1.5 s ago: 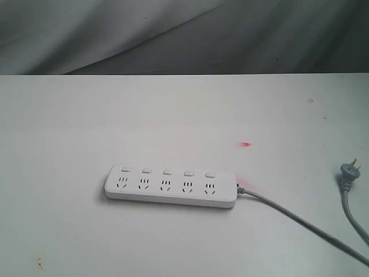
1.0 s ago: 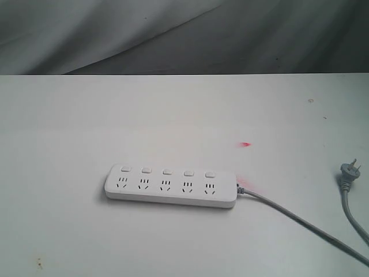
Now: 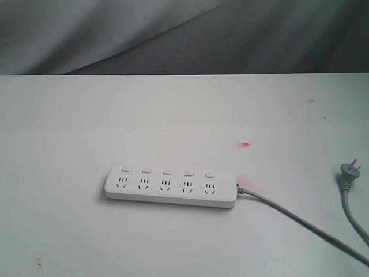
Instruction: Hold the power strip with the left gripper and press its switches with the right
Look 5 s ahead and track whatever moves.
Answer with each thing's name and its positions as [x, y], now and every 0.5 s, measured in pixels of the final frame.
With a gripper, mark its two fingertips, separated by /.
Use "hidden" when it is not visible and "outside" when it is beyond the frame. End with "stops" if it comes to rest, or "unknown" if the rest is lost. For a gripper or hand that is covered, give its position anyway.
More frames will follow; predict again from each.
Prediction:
robot's left gripper: outside outside outside [25, 134]/[25, 142] [88, 135]/[80, 174] [119, 157]/[110, 195] [123, 162]/[115, 198] [122, 165]/[116, 196] stops

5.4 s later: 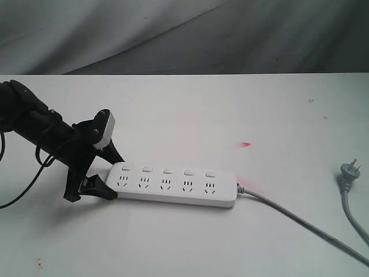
robot's right gripper: outside outside outside [254, 56]/[254, 56] [162, 125]/[169, 110] [134, 148]/[147, 128] [125, 162]/[137, 140] [117, 161]/[130, 138] [120, 166]/[133, 142] [127, 168]/[139, 144] [126, 170]/[138, 146]

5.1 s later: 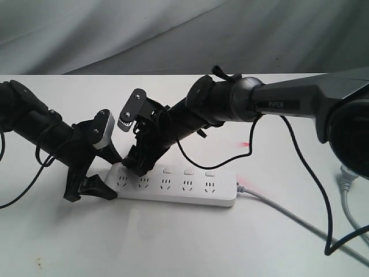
robot's right gripper: [126, 170]/[138, 146] [133, 142]/[144, 116] [141, 166]/[150, 142] [141, 168]/[151, 144] [148, 169]/[157, 145] [146, 170]/[154, 145] [145, 170]/[152, 144] [155, 144]/[162, 119] [159, 165]/[166, 140] [164, 170]/[169, 145] [166, 170]/[172, 145]

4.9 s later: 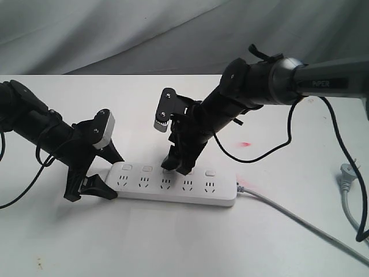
robot's right gripper: [166, 170]/[172, 145] [166, 172]/[172, 147] [176, 143]/[184, 117] [184, 167]/[191, 142] [183, 172]/[191, 148] [187, 171]/[195, 147] [192, 150]/[201, 125] [207, 165]/[216, 142] [205, 170]/[215, 147] [208, 173]/[219, 150] [217, 49]/[242, 26]

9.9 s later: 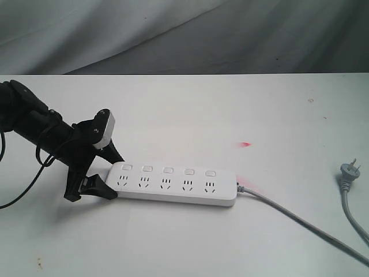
robot's left gripper: [122, 165]/[116, 196] [122, 165]/[116, 196] [121, 159]/[115, 197] [113, 103]/[114, 127] outside outside outside outside outside outside outside

